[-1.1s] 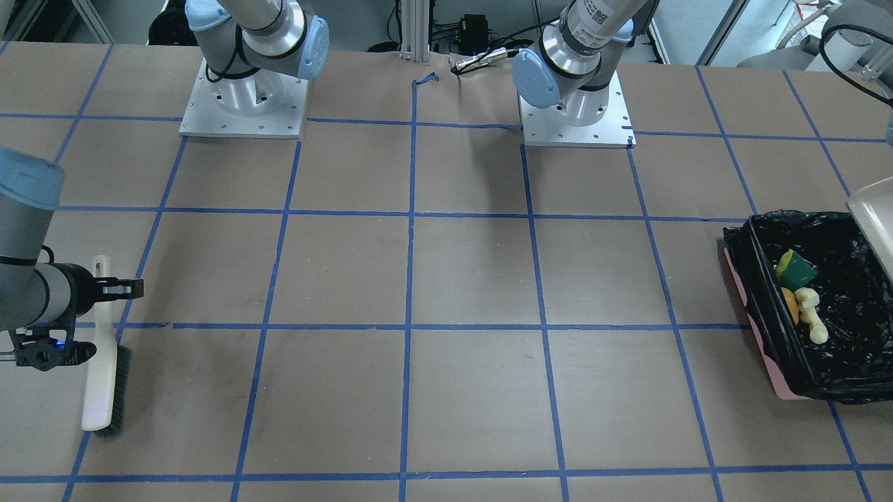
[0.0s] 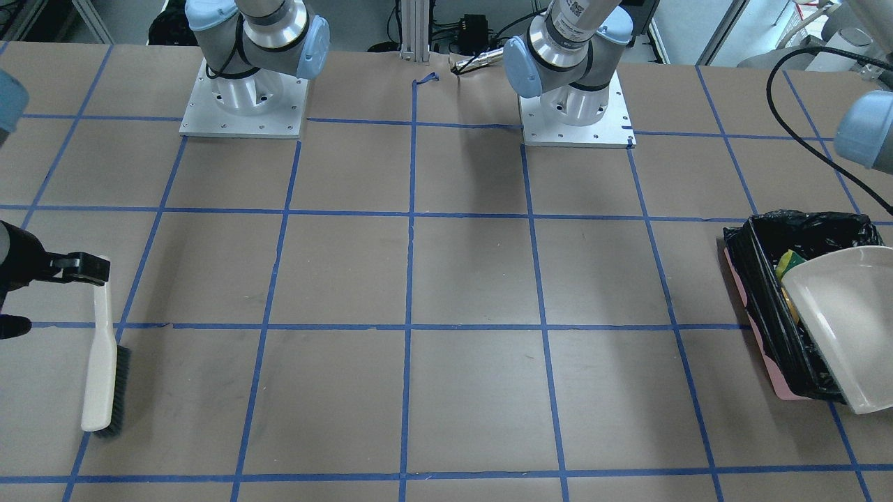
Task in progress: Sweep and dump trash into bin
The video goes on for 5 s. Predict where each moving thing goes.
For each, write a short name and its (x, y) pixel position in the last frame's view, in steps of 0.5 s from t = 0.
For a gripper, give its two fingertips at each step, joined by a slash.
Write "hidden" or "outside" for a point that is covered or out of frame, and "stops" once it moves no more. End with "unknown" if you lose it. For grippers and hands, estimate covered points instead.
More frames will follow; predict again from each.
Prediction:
white dustpan: (862, 325) (774, 350) (685, 375) (612, 395) (596, 396) (579, 397) (580, 395) stops
robot's left gripper: outside outside (795, 360)/(782, 339) (701, 387)/(692, 366) (667, 403)/(661, 383) (661, 400)/(656, 380) (658, 392)/(653, 372) (661, 392)/(654, 366) (661, 394)/(654, 364) (668, 389)/(656, 358) (648, 374)/(631, 345)
robot's right gripper: (102, 281)/(33, 280) (84, 234)/(4, 230) (211, 227)/(134, 222) (232, 237)/(156, 232) (249, 229)/(177, 221) stops

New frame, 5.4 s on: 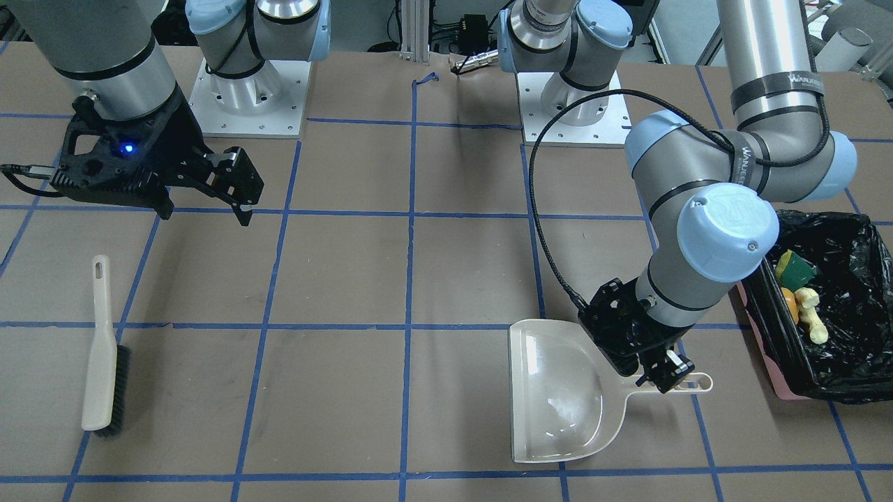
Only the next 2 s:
robot's left gripper: (636, 379)/(600, 335) (623, 372)/(568, 331) (610, 332)/(547, 304) (605, 254)/(538, 241) (604, 215)/(540, 205)

